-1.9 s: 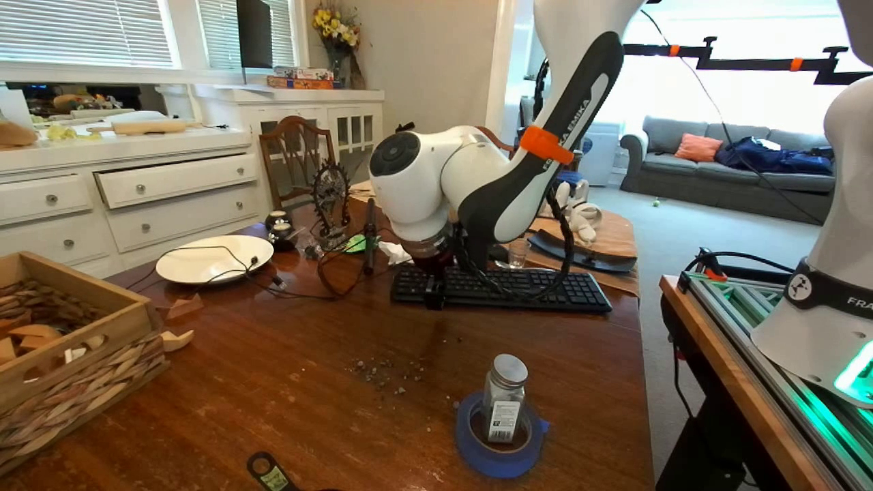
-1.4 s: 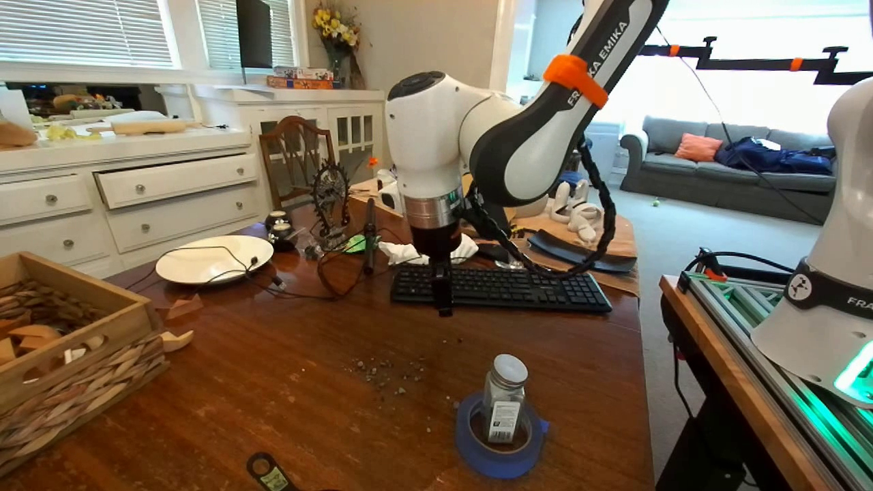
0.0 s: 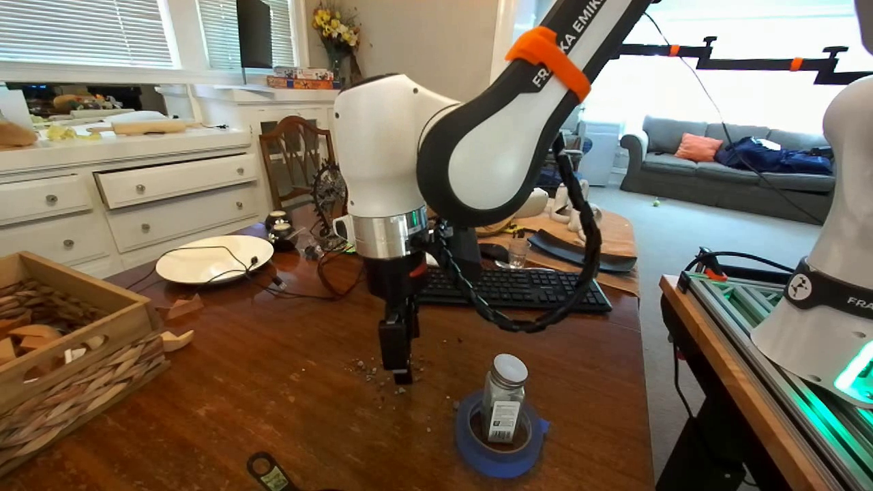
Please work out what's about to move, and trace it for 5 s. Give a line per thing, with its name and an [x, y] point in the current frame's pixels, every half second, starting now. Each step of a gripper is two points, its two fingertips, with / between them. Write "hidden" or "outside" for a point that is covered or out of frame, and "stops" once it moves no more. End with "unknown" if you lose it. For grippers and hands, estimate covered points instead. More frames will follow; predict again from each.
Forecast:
glass spice jar with silver lid: [505, 400] [505, 400] [505, 400] [505, 399] [506, 398] [507, 397] [505, 392] [485, 358] [459, 304] [452, 290] [442, 284]
gripper: [412, 337]/[406, 379] [430, 340]/[424, 386] [453, 358]/[455, 408] [476, 374]/[484, 426] [493, 366]/[508, 416] [512, 380]/[524, 411] [515, 385]/[526, 410] [491, 349]/[500, 371] [468, 291]/[472, 308] [466, 286]/[467, 301] [457, 281]/[452, 297]

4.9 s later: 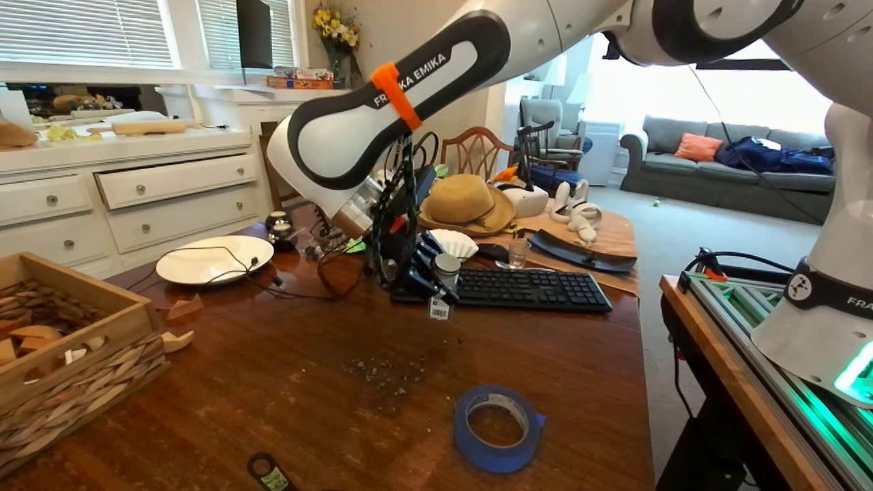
glass spice jar with silver lid: [443, 288] [437, 261] [460, 241] [465, 240] [477, 239] [484, 245] [481, 245] stops
gripper: [458, 283]/[455, 299] [451, 260]/[442, 275] [473, 240]/[462, 254] [478, 239]/[466, 252] [491, 237]/[479, 249] [498, 248]/[485, 258] [495, 249]/[480, 258] [495, 251]/[480, 257] [496, 251]/[481, 256] [500, 257]/[474, 267] [495, 248]/[469, 259]

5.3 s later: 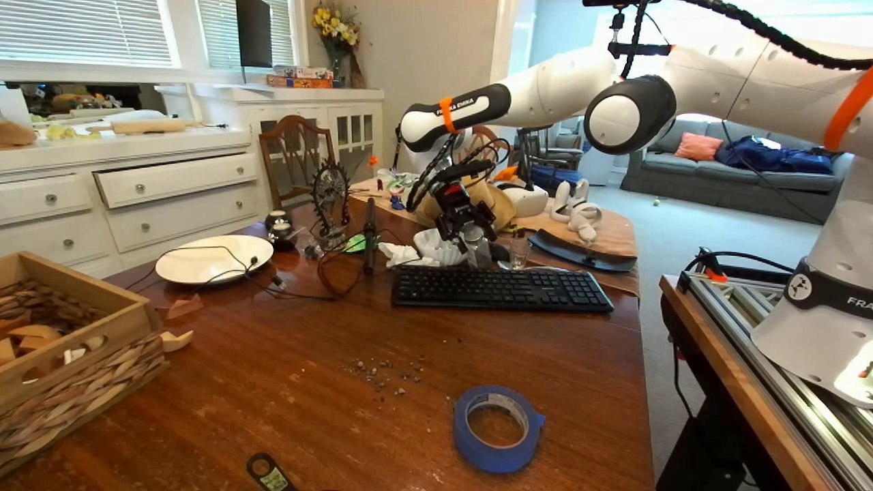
gripper: [495, 240]/[468, 252] [506, 231]/[480, 247] [508, 229]/[480, 248] [497, 232]/[471, 253] [467, 235]/[445, 260] [447, 227]/[432, 251] [435, 224]/[420, 248] [414, 218]/[408, 236] [403, 215]/[402, 234] [403, 219]/[402, 238] [383, 242]/[385, 264]

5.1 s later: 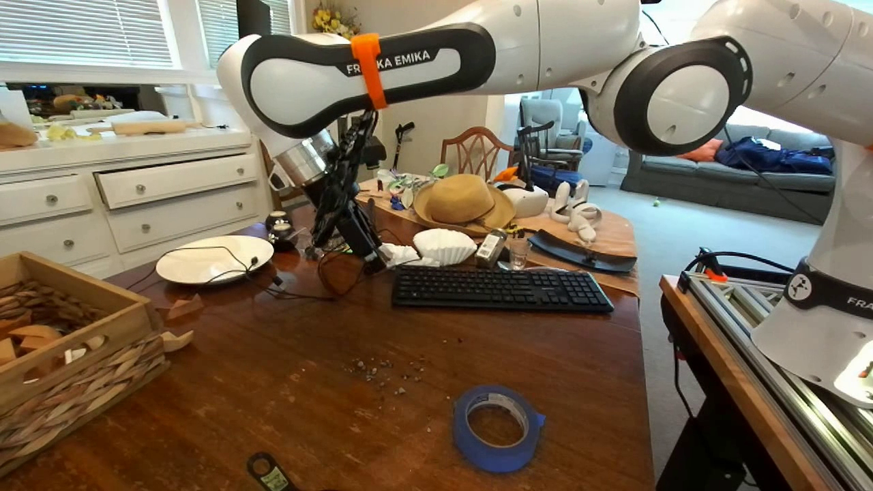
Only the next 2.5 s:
gripper: [378, 246]/[382, 267] [360, 264]/[380, 279] [335, 262]/[353, 282] [296, 271]/[289, 303] [270, 270]/[237, 307] [268, 270]/[234, 307]

